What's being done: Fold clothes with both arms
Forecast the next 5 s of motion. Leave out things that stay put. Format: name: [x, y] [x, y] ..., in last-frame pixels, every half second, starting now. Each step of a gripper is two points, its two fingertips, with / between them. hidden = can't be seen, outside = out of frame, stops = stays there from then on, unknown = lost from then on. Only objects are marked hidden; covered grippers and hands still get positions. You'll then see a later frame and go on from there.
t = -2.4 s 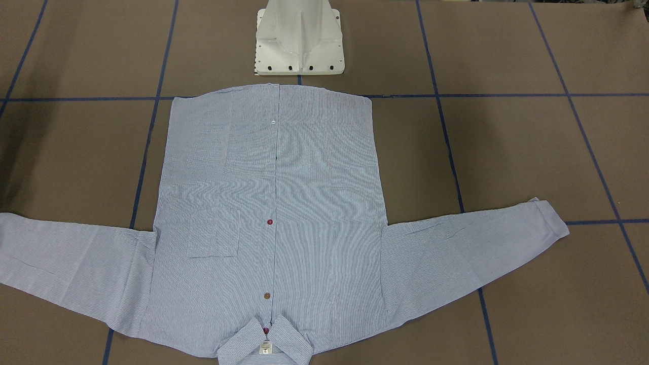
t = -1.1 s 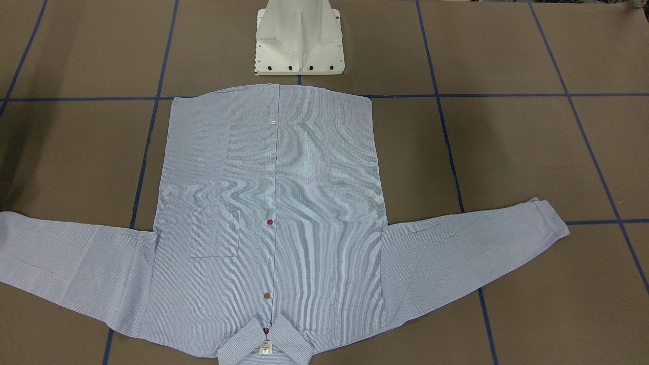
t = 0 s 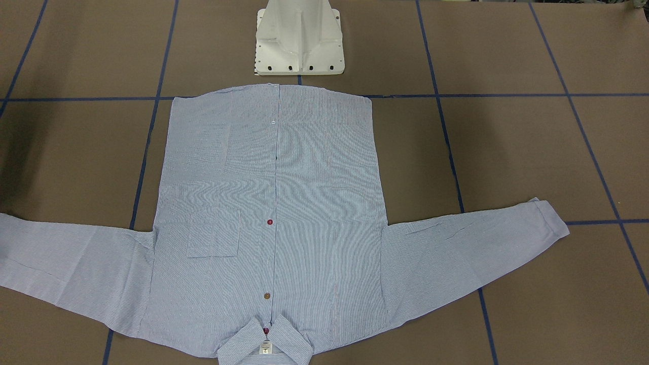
light blue striped shirt: [276, 229] [283, 229] [291, 229] [296, 229] stops
robot's left gripper: outside outside outside outside outside outside outside outside/[645, 173] [609, 196]/[582, 195] [567, 205]/[544, 208] [566, 210]/[547, 214]
robot's right gripper: outside outside [81, 231]/[80, 232] [209, 226]/[208, 227] [278, 234]/[278, 234] [329, 237]/[321, 240] [358, 222]/[323, 237] [318, 208]/[276, 221] [214, 187]/[166, 197] [159, 175]/[108, 186] [154, 173]/[104, 183]

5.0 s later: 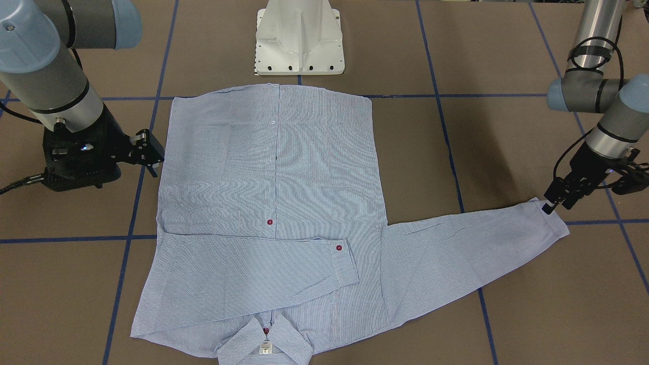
light blue striped shirt: [300, 228] [300, 228] [300, 228] [300, 228] [300, 228] [292, 227] [283, 226] [276, 225] [273, 224] stops
robot's left gripper: [566, 210]/[547, 214] [562, 213]/[546, 217] [558, 215]/[546, 217] [552, 216]/[549, 217] [542, 213]/[542, 213] [507, 215]/[507, 215] [449, 217]/[449, 217] [354, 218]/[354, 218] [296, 212]/[295, 212] [279, 209]/[279, 209] [253, 214]/[253, 214]
robot's right gripper: [154, 173]/[104, 183] [154, 173]/[104, 183] [154, 172]/[104, 182] [154, 171]/[104, 181] [145, 168]/[95, 178] [111, 163]/[61, 172] [64, 153]/[14, 161] [41, 148]/outside [37, 149]/outside stops

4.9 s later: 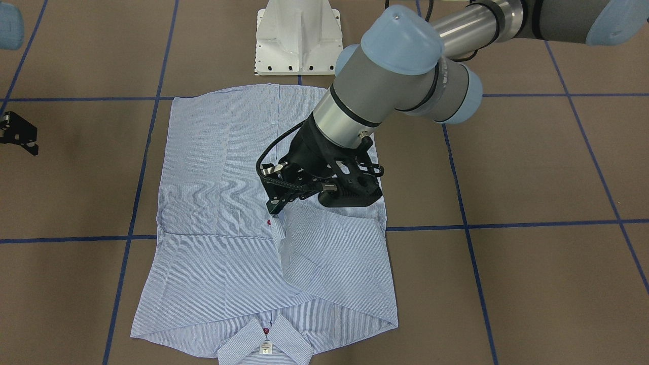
robot's left gripper: [258, 212]/[257, 212] [244, 218]/[243, 218] [230, 222]/[230, 222] [220, 214]/[220, 214] [216, 216]/[216, 216] [192, 199]/[191, 199] [199, 191]/[170, 184] [228, 193]/[188, 185] [305, 180]/[269, 175] [360, 147]/[324, 140] [368, 143]/[333, 136]
robot's right gripper: [35, 153]/outside [34, 154]/outside [33, 155]/outside [32, 158]/outside [33, 159]/outside [34, 159]/outside [36, 159]/outside [49, 159]/[1, 167] [102, 156]/[61, 161] [160, 125]/[124, 128] [192, 106]/[160, 106]

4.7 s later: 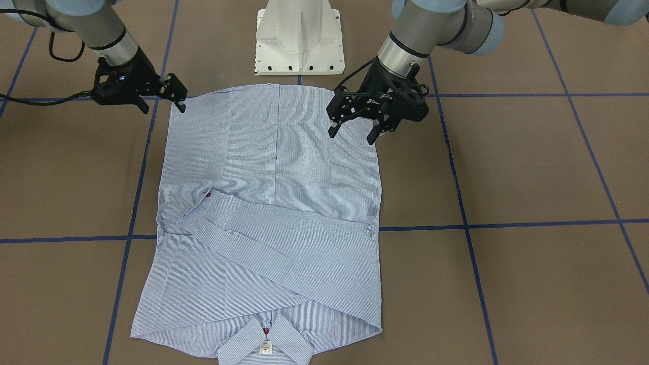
robot's left gripper: [367, 144]/[331, 137] [368, 143]/[332, 136] [366, 142]/[330, 135] [364, 143]/[329, 136] [364, 143]/[329, 136] [365, 144]/[329, 137] [366, 146]/[331, 140] [370, 146]/[336, 141] [371, 125]/[340, 125] [368, 102]/[339, 105] [373, 103]/[347, 107]
robot's right gripper: [183, 112]/[149, 113] [192, 108]/[160, 107] [190, 107]/[161, 106] [188, 106]/[163, 104] [186, 107]/[165, 106] [183, 108]/[168, 107] [178, 106]/[178, 106] [181, 102]/[181, 102] stops

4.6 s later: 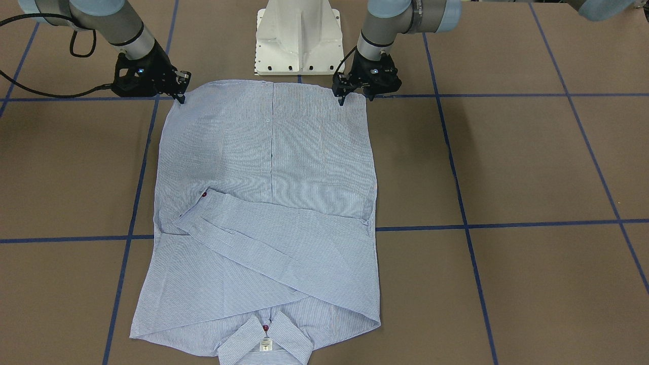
light blue striped shirt: [263, 220] [263, 220] [263, 219] [262, 219] [262, 219] [262, 219] [262, 219] [263, 215] [267, 205] stops
robot's left gripper: [369, 101]/[341, 105] [373, 103]/[347, 108] [372, 105]/[350, 109] [370, 106]/[353, 110] [370, 107]/[354, 111] [366, 108]/[357, 110] [361, 108]/[361, 108] [362, 105]/[362, 105] [370, 87]/[370, 87] [381, 78]/[381, 78] [384, 80]/[384, 81]
robot's right gripper: [182, 102]/[182, 102] [182, 102]/[181, 102] [180, 103]/[180, 103] [178, 104]/[178, 104] [177, 105]/[176, 105] [176, 106]/[175, 106] [174, 106]/[174, 106] [174, 105]/[174, 105] [172, 96]/[172, 96] [161, 82]/[161, 82] [159, 84]/[159, 84]

